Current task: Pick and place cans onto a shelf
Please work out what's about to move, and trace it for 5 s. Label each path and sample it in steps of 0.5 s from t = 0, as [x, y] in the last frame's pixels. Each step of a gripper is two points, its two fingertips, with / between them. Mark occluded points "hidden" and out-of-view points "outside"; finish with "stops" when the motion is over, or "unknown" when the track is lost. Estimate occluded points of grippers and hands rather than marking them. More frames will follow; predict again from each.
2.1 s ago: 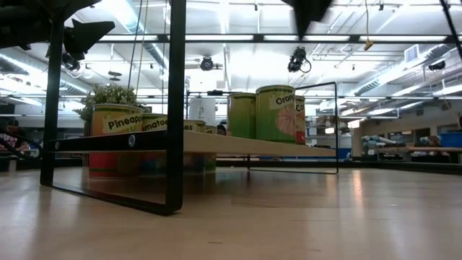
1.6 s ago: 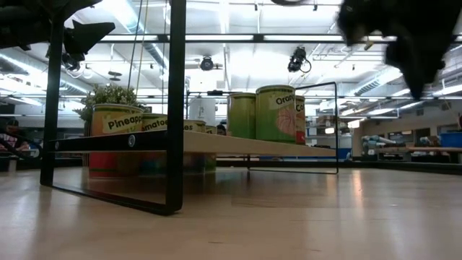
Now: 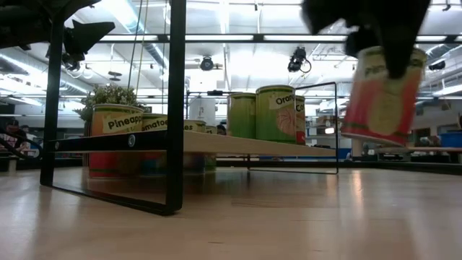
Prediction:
pineapple can: [383, 97] [283, 81] [276, 105] [270, 106] [263, 107] [254, 108] [245, 109] [237, 110] [229, 111] stops
robot's right gripper: [399, 76]/[380, 91] [304, 68]/[280, 74] [293, 94]/[264, 91] [290, 89]/[255, 77] [283, 84]/[244, 67] [276, 86]/[243, 68] [267, 91]/[239, 72] [247, 96]/[226, 78] [238, 97]/[220, 80] [202, 40]/[197, 42] [198, 54]/[197, 60]

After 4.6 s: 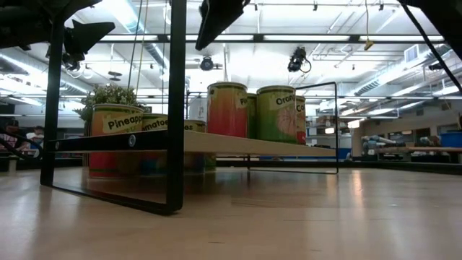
corn can: [290, 121] [290, 121] [290, 121] [290, 121] [290, 121] [290, 121] [291, 121] [292, 121] [298, 119] [302, 91] [335, 97]
green oranges can: [276, 115] [276, 115] [276, 115] [276, 115] [276, 115] [276, 115] [275, 115] [275, 114] [274, 113] [268, 111] [267, 110]
robot's left gripper: [115, 26]/outside [115, 26]/outside [115, 29]/[108, 7] [115, 33]/[111, 13] [113, 28]/[110, 11] stops
robot's right gripper: [202, 45]/[198, 48] [196, 55]/[196, 61] [213, 71]/[213, 75] [258, 53]/[254, 59] [270, 48]/[266, 51] [296, 85]/[284, 86] [299, 104]/[282, 102] [299, 103]/[282, 105] [307, 110]/[290, 113] [312, 79]/[299, 88] [348, 87]/[331, 93]

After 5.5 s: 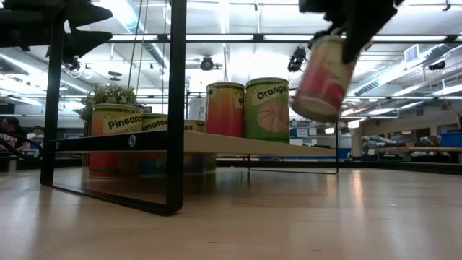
corn can: [325, 79] [284, 59] [214, 64] [207, 84] [201, 100] [198, 103] stops
robot's left gripper: [112, 35]/[112, 14] [112, 37]/[112, 13] [115, 47]/[114, 22] [116, 48]/[115, 23] [116, 48]/[115, 23] [116, 48]/[115, 24] [116, 49]/[115, 26] [120, 55]/[113, 33] [123, 52]/[115, 28] [114, 77]/[109, 61] [134, 88]/[138, 71]
robot's right gripper: [346, 61]/[322, 79] [306, 44]/[283, 63] [230, 53]/[213, 60] [223, 92]/[202, 87] [221, 95]/[203, 86] [221, 95]/[205, 82] [223, 60]/[210, 54] [240, 26]/[232, 29] [288, 37]/[277, 39] [308, 51]/[296, 52] [303, 44]/[291, 47]

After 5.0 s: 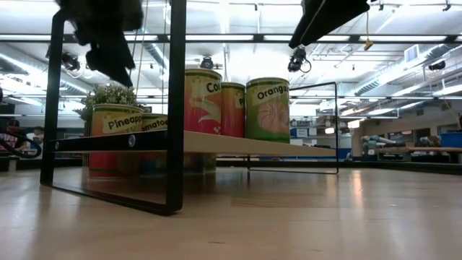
robot's left gripper: [134, 88]/[138, 71] [118, 99]/[129, 88] [108, 100]/[114, 89] [105, 100]/[109, 87] [101, 101]/[103, 87] [101, 106]/[116, 97] [103, 110]/[116, 100] [106, 110]/[115, 101] [103, 110]/[105, 99] [101, 121]/[103, 113] [87, 109]/[99, 83]
robot's right gripper: [303, 44]/[291, 47] [307, 46]/[292, 48] [310, 57]/[293, 57] [308, 52]/[290, 52] [306, 50]/[289, 51] [306, 48]/[288, 50] [306, 46]/[287, 49] [306, 45]/[287, 49] [306, 44]/[287, 48] [304, 42]/[285, 46] [303, 41]/[285, 45]

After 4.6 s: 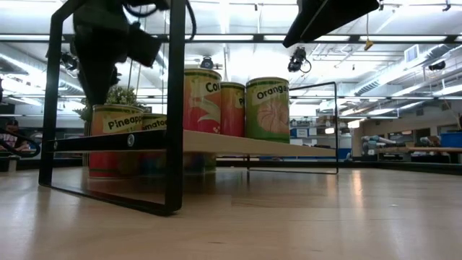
pineapple can: [116, 141] [116, 141] [116, 141] [117, 141] [117, 141] [118, 141] [118, 141] [117, 126] [130, 75] [157, 29] [189, 17]
robot's left gripper: [102, 119]/[106, 108] [104, 92]/[118, 62] [108, 84]/[110, 69] [78, 103]/[71, 104] [91, 144]/[79, 138] [116, 134]/[103, 127] [126, 141]/[112, 140] [126, 137]/[115, 134] [130, 83]/[120, 70] [174, 19]/outside [206, 12]/outside
robot's right gripper: [303, 41]/[285, 46] [304, 41]/[285, 45] [305, 39]/[285, 45] [300, 33]/[281, 40] [291, 21]/[275, 33] [288, 14]/[274, 30] [287, 11]/[273, 29] [287, 11]/[273, 29] [284, 10]/[271, 27] outside/[249, 6] outside

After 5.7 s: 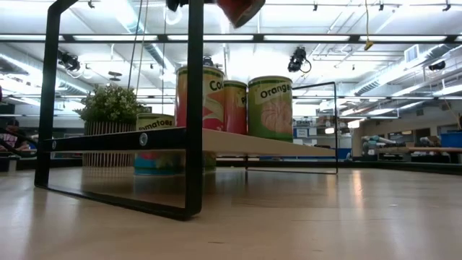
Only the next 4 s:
pineapple can: [234, 0] [236, 0] [237, 0] [246, 0] [271, 9] [273, 2] [269, 0] [264, 0] [292, 4]
robot's left gripper: outside outside outside outside [210, 10]/outside [220, 18]/outside [230, 12]/outside [231, 7]/outside [225, 2]/outside
robot's right gripper: outside/[238, 0] outside outside outside [263, 13]/[271, 15] outside outside outside/[260, 5] [278, 5]/[287, 13]

